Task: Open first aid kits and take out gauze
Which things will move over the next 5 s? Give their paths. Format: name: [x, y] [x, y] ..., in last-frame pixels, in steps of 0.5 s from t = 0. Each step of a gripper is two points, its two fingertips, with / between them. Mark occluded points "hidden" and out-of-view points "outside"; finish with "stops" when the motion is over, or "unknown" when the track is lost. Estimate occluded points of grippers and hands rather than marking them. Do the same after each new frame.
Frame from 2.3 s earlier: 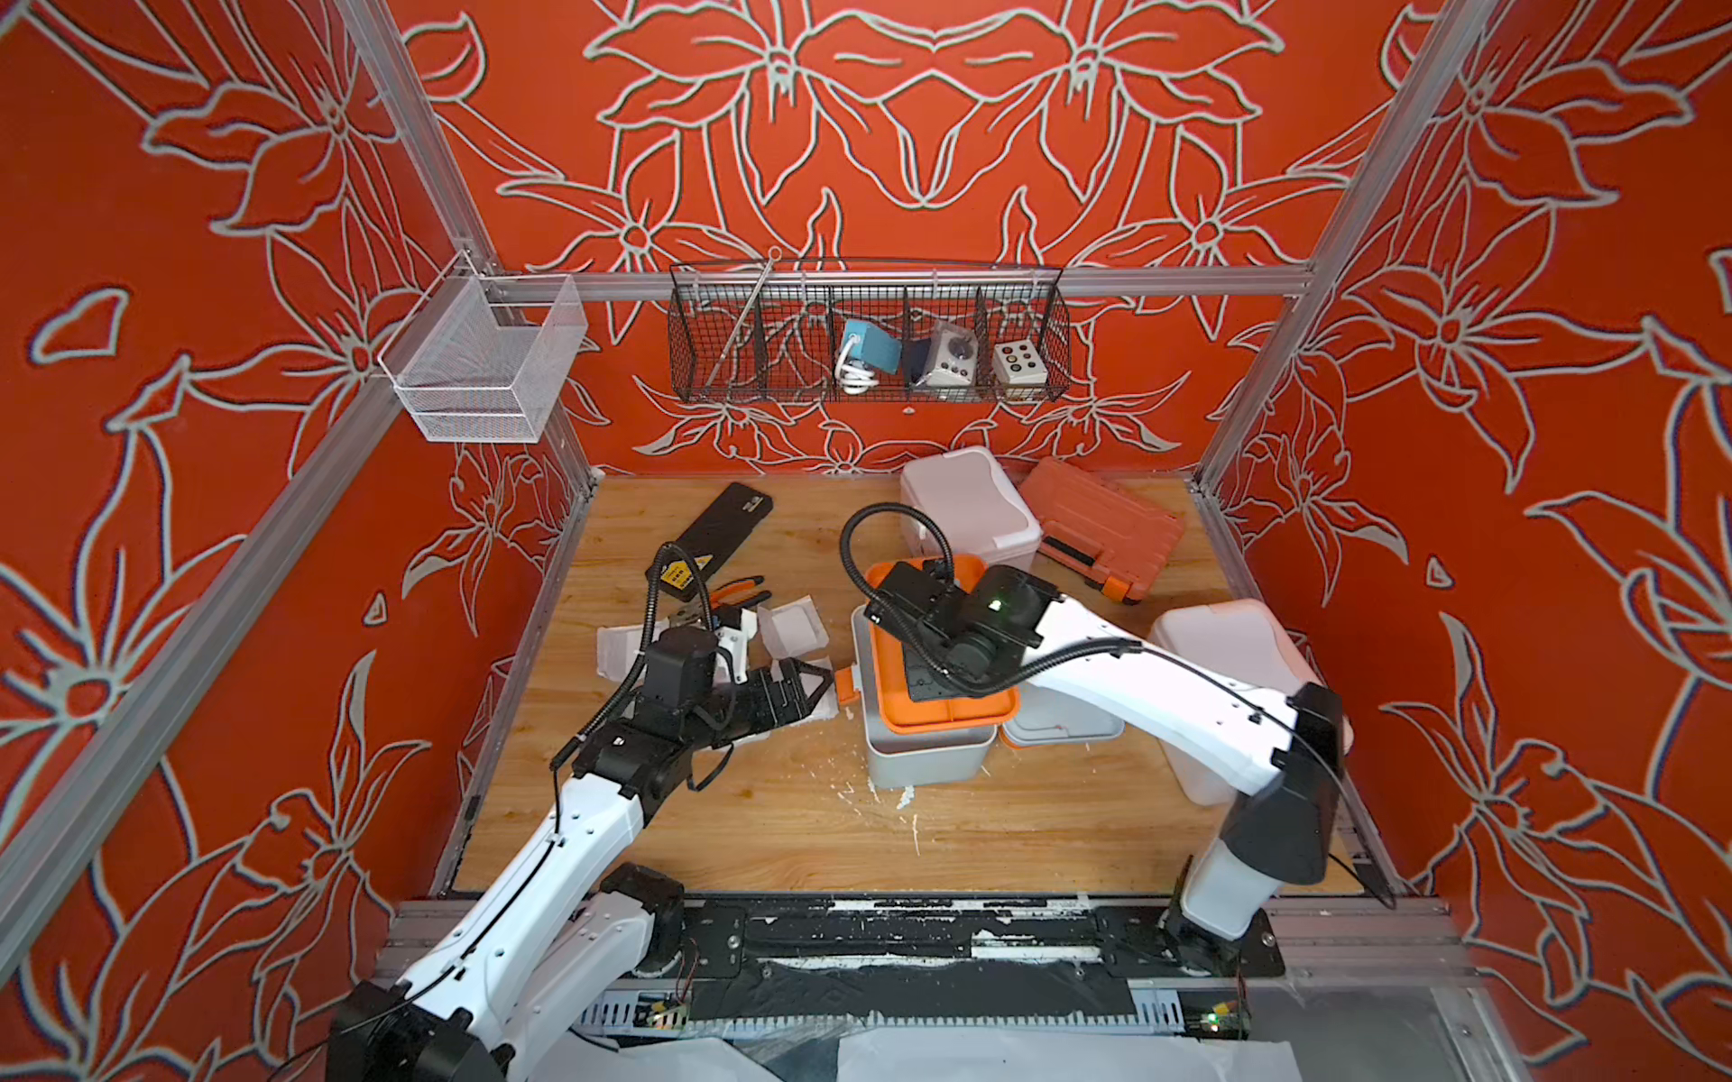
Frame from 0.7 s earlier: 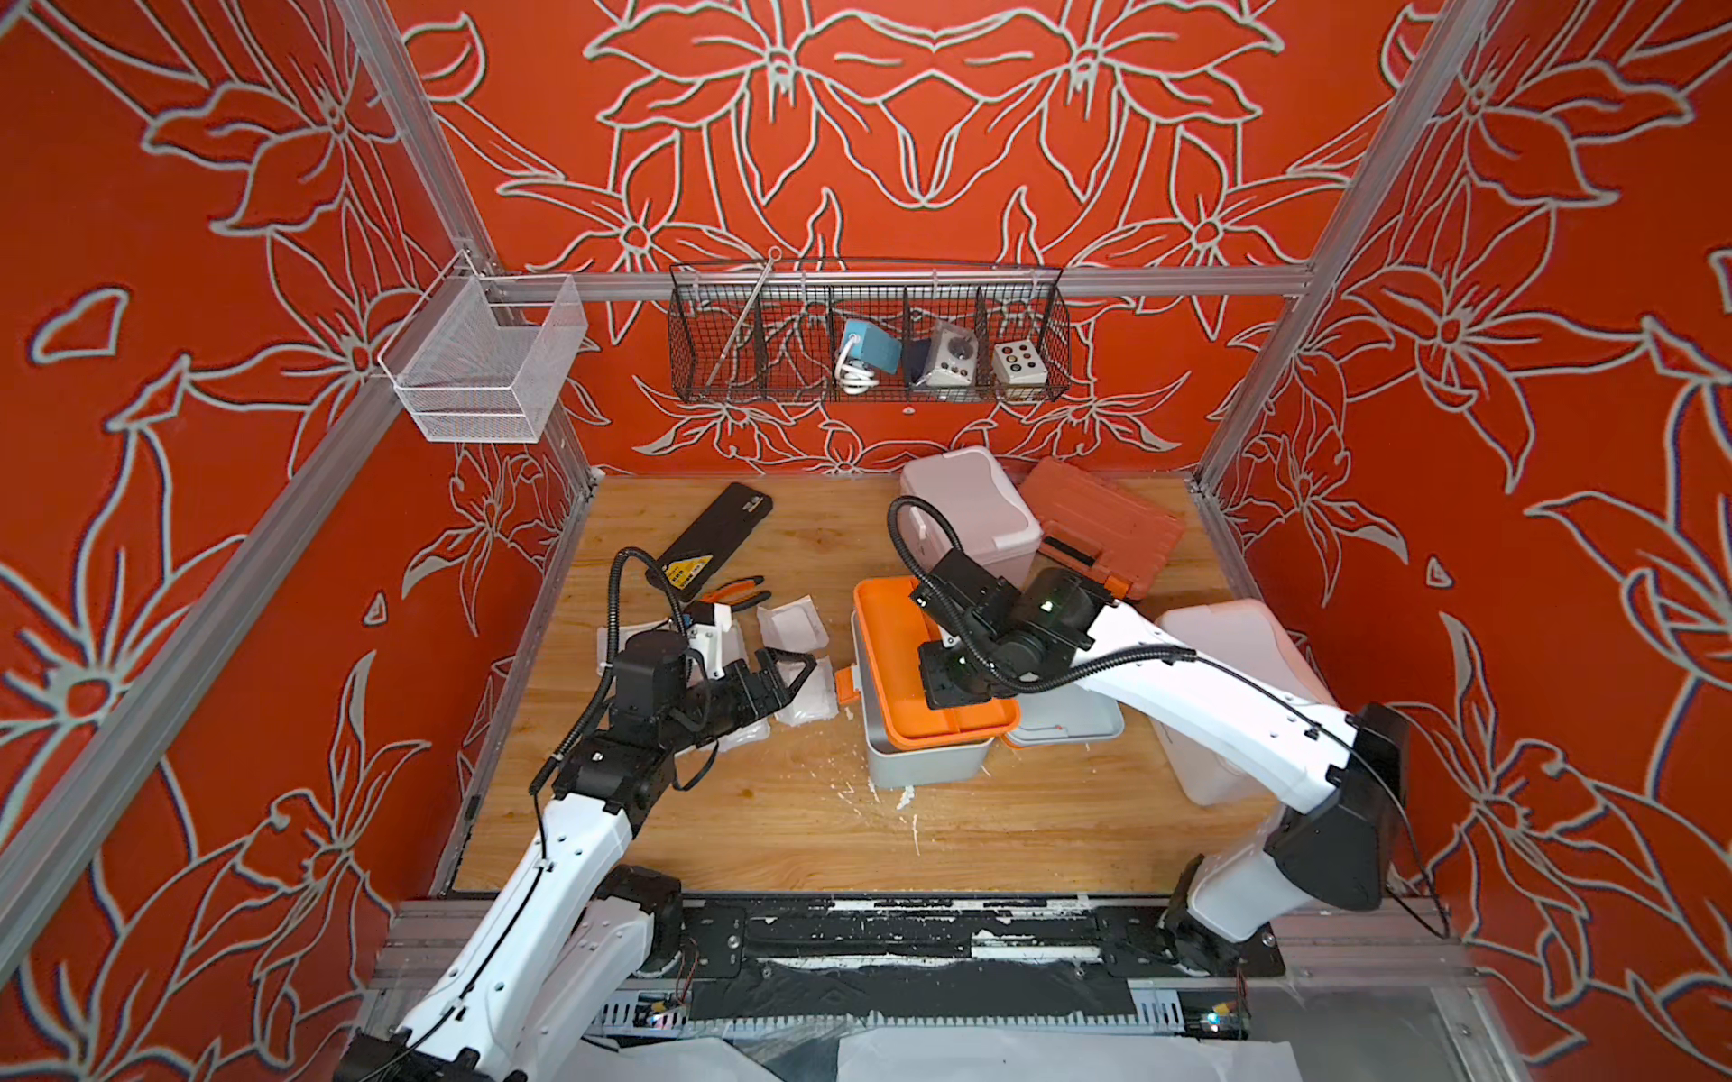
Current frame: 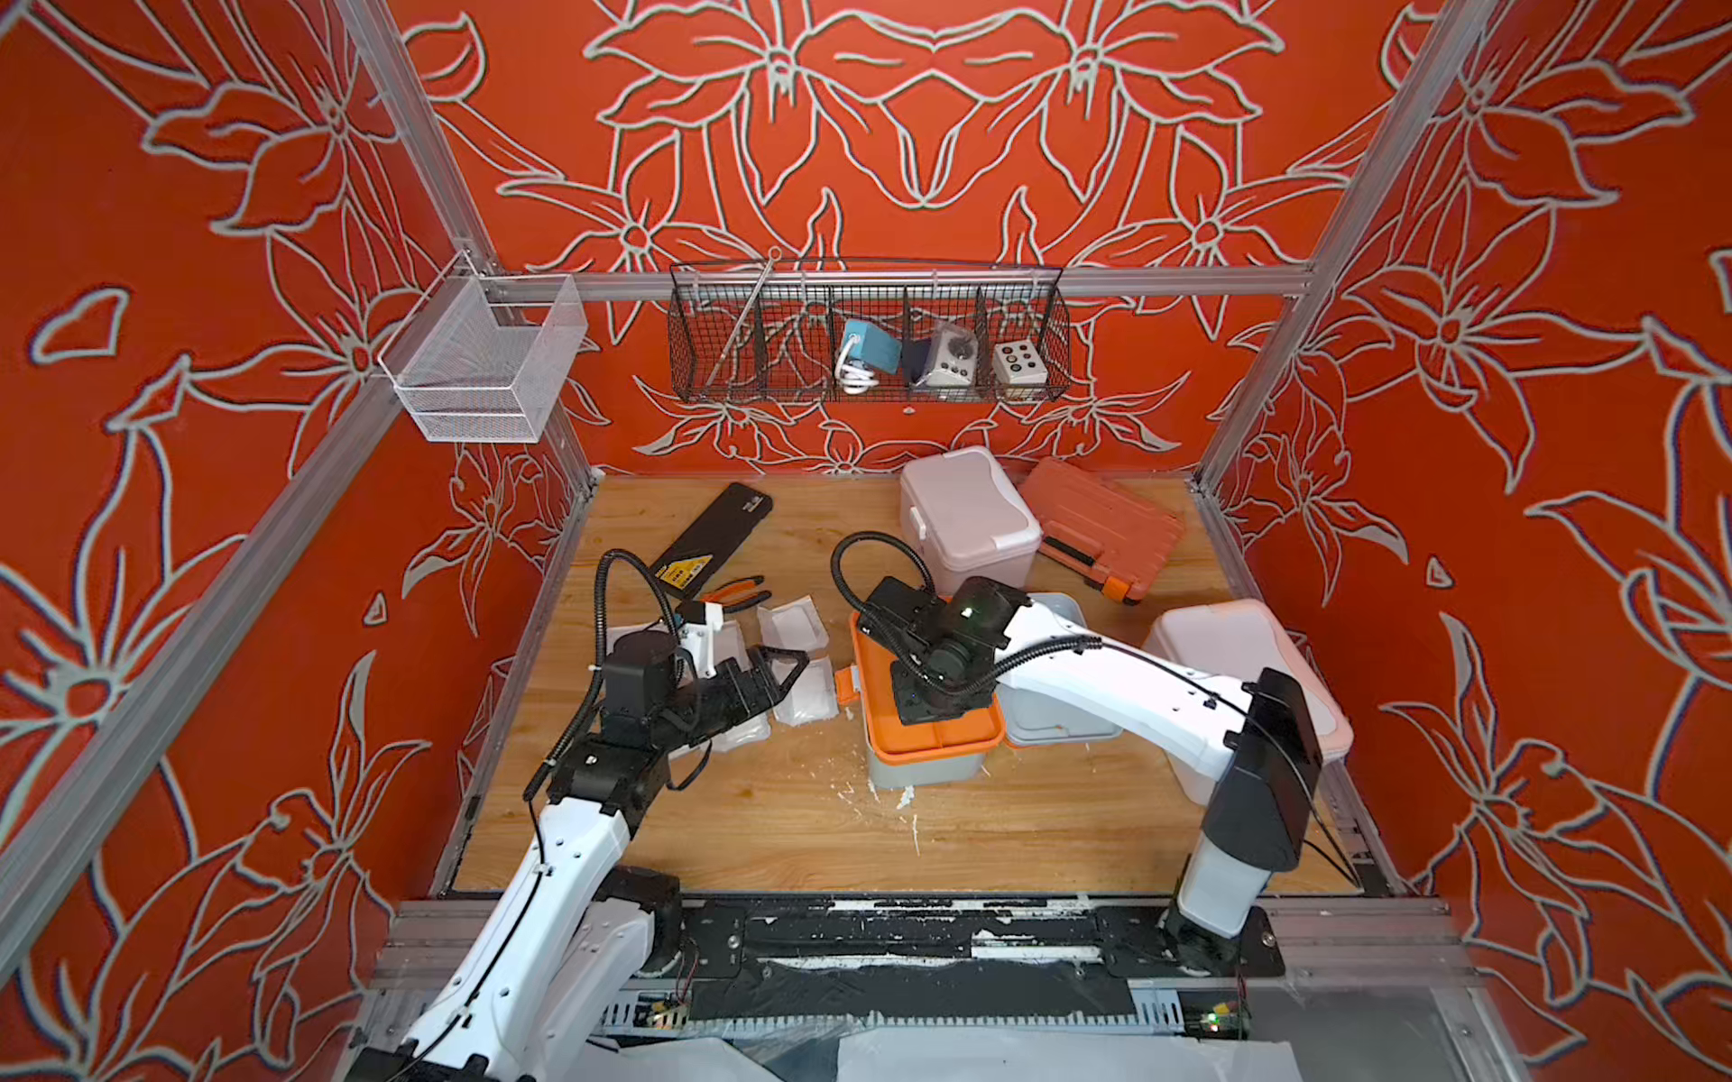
light blue first aid box with orange handle: [977, 690] [977, 690] [977, 690] [976, 691] [974, 692] [974, 692] [974, 692] [969, 692] [966, 684] [955, 676] [931, 678]
robot's left gripper: [766, 682]/[805, 658] [765, 682]/[805, 658] [765, 682]/[805, 658] [765, 682]/[805, 658] [765, 682]/[805, 659] [762, 689]/[806, 666] [798, 692]/[847, 674] [824, 699]/[876, 686] [833, 709]/[886, 696] stops
robot's right gripper: [927, 707]/[930, 706] [925, 696]/[928, 696] [924, 698]/[926, 697] [920, 705]/[923, 705] [898, 715]/[933, 710] [905, 694]/[978, 678] [1041, 652]/[1107, 665] [1051, 660]/[1094, 694] [1050, 633]/[1080, 669] [1033, 610]/[1056, 640] [975, 641]/[1002, 658]

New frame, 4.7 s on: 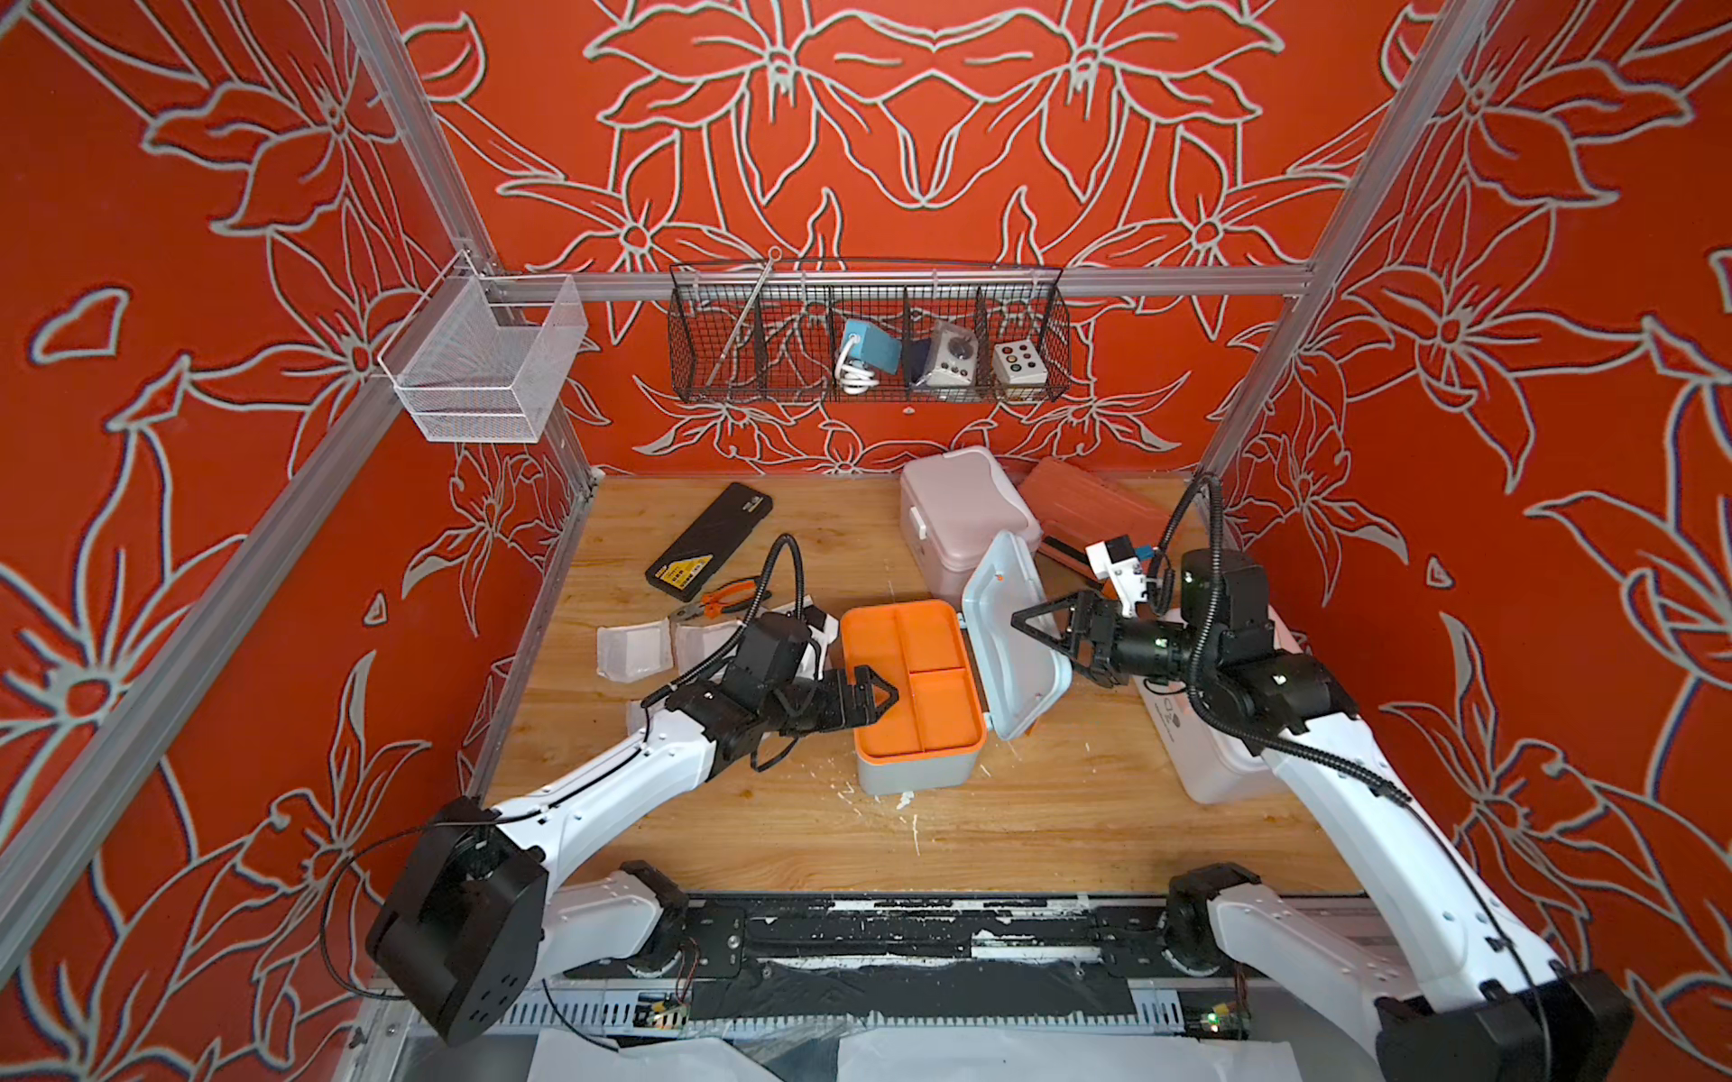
light blue first aid box with orange handle: [947, 674] [920, 682] stops
robot's left gripper: [844, 708]/[897, 696] [835, 701]/[888, 690] [763, 673]/[816, 652] [768, 687]/[810, 661] [773, 690]/[806, 659] [782, 696]/[810, 664] [824, 695]/[847, 668] [847, 690]/[864, 667] [852, 688]/[862, 663] stops
robot's right gripper: [1014, 619]/[1039, 644] [943, 657]/[972, 668] [910, 678]/[943, 681] [929, 679]/[980, 670] [916, 683]/[955, 659] [887, 668]/[906, 655] [892, 675]/[909, 664] [891, 676]/[907, 665] stops

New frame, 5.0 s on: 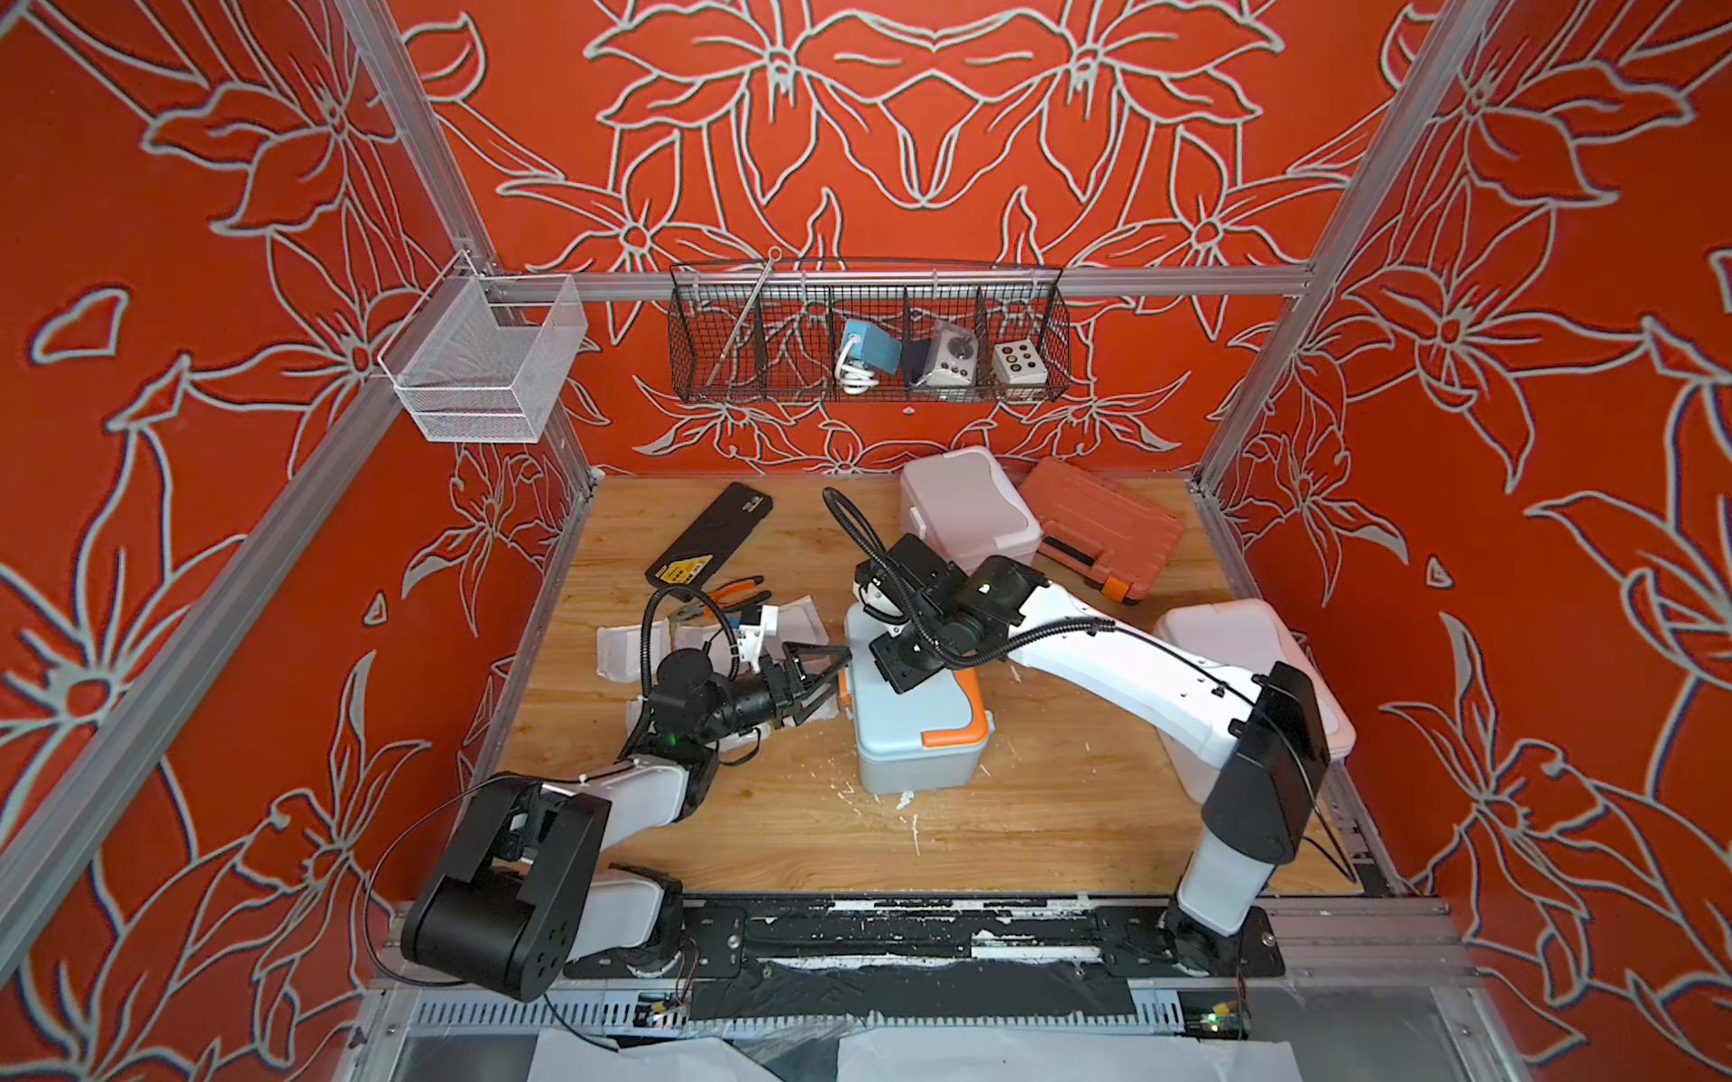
robot's right gripper: [881, 675]/[895, 667] [876, 679]/[893, 669] [872, 681]/[888, 674] [870, 683]/[884, 676] [869, 682]/[883, 675] [876, 684]/[891, 676] [913, 689]/[926, 682] [912, 685]/[924, 679] [952, 676]/[986, 663] [945, 685]/[974, 677] [942, 670]/[970, 665]

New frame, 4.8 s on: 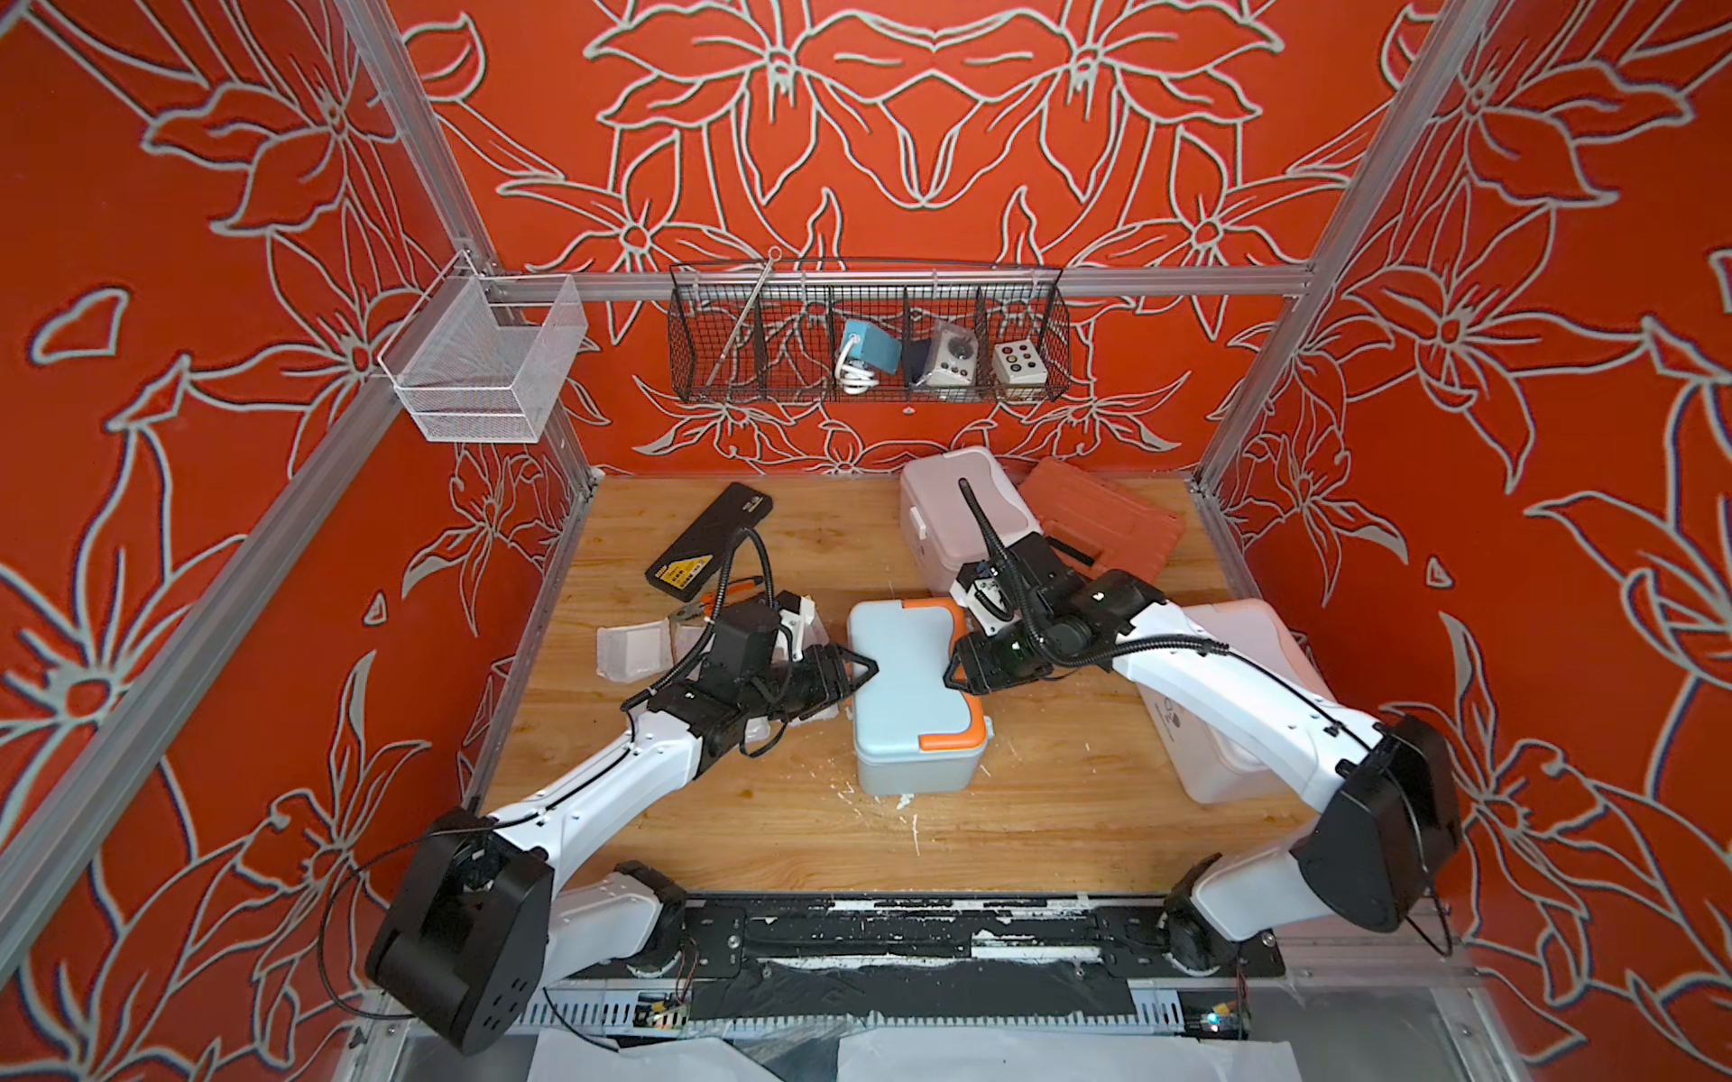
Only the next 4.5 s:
light blue first aid box with orange handle: [917, 695] [907, 671] [904, 649] stops
white box with pale pink lid: [1231, 701] [1229, 701] [1229, 701] [1232, 700] [1250, 695] [1260, 697] [1269, 698] [1274, 697] stops
robot's left gripper: [850, 684]/[878, 669] [847, 651]/[875, 633] [846, 631]/[874, 612] [810, 610]/[858, 587] [721, 639]/[777, 613] [651, 645]/[717, 619] [649, 663]/[717, 649] [663, 646]/[730, 638] [675, 642]/[741, 640] [678, 641]/[743, 639]
robot's right gripper: [944, 683]/[973, 677] [932, 640]/[959, 636] [928, 617]/[957, 614] [957, 636]/[1017, 621] [1051, 649]/[1123, 630] [1083, 636]/[1155, 628] [1088, 632]/[1155, 628] [1086, 631]/[1152, 626] [1099, 630]/[1166, 627] [1101, 632]/[1167, 630]

